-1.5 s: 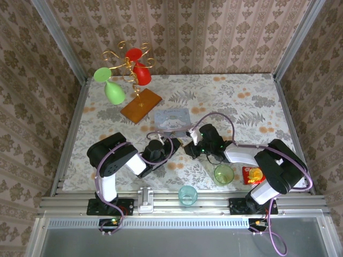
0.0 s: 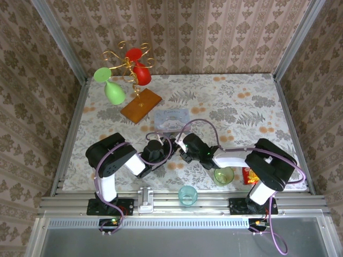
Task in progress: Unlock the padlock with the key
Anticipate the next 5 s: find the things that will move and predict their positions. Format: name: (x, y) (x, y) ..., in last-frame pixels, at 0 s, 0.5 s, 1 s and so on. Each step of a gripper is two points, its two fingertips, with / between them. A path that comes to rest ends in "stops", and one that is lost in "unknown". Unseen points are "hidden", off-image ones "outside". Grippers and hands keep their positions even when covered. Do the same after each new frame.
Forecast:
robot's left gripper: (180, 142)/(181, 141) (179, 143)/(180, 141) (174, 143)/(176, 140) (170, 143)/(171, 142) (170, 143)/(171, 142) (171, 142)/(171, 142) (171, 142)/(171, 142) (170, 142)/(171, 142) stops
robot's right gripper: (182, 148)/(183, 147) (181, 149)/(182, 149) (180, 150)/(181, 150) (179, 149)/(181, 149) (181, 152)/(184, 151) (176, 145)/(181, 142) (175, 150)/(180, 147) (176, 149)/(179, 147) (178, 149)/(182, 146) (181, 147)/(190, 142) (175, 148)/(182, 144)

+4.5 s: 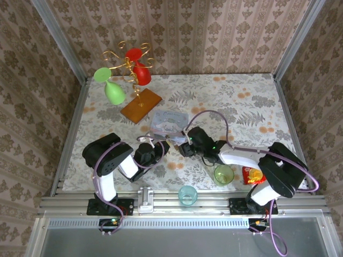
lavender tin box: (169, 125) (168, 125) (168, 125) (168, 124) (168, 124) (170, 124) (173, 123) (175, 121) stops
robot's left gripper: (169, 143)/(169, 143) (168, 143)/(169, 143) (165, 144)/(166, 143) (154, 136)/(157, 135) (144, 122)/(153, 121) (147, 123)/(154, 123) (155, 128)/(161, 129) (159, 130)/(164, 130) (159, 130)/(164, 130) (157, 129)/(163, 129) (176, 114)/(182, 116)
robot's right gripper: (181, 147)/(190, 142) (175, 148)/(182, 144) (173, 148)/(180, 144) (172, 147)/(179, 143) (173, 146)/(178, 143) (174, 145)/(179, 143) (181, 144)/(185, 143) (183, 142)/(188, 142) (186, 141)/(190, 141) stops

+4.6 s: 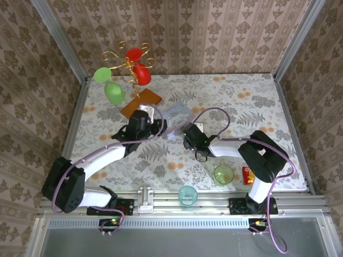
lavender tin box: (176, 120) (176, 120) (176, 120) (176, 119) (174, 117) (174, 117) (173, 119) (171, 121) (167, 120) (161, 123) (157, 127)
brass padlock: hidden hidden hidden hidden hidden hidden (196, 131) (203, 136) (206, 137) (208, 136) (211, 136)
robot's left gripper: (159, 121)/(165, 121) (175, 118)/(181, 119) (176, 117)/(181, 119) (176, 117)/(180, 119) (176, 117)/(180, 119) (176, 117)/(180, 119) (174, 118)/(179, 121) (173, 123)/(182, 129) (165, 126)/(177, 134) (155, 127)/(168, 134) (148, 131)/(163, 136)
robot's right gripper: (188, 140)/(192, 140) (188, 140)/(192, 140) (187, 138)/(192, 139) (186, 135)/(190, 136) (188, 130)/(192, 131) (188, 120)/(191, 122) (195, 122)/(199, 123) (201, 135)/(205, 136) (205, 136)/(209, 137) (208, 138)/(213, 137) (211, 138)/(217, 136)

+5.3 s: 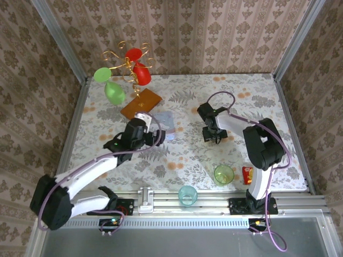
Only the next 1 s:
robot's left gripper: (143, 127)/(162, 131) (104, 135)/(123, 133) (94, 133)/(113, 130)
robot's right gripper: (210, 138)/(221, 136) (226, 118)/(246, 120) (232, 126)/(252, 127)

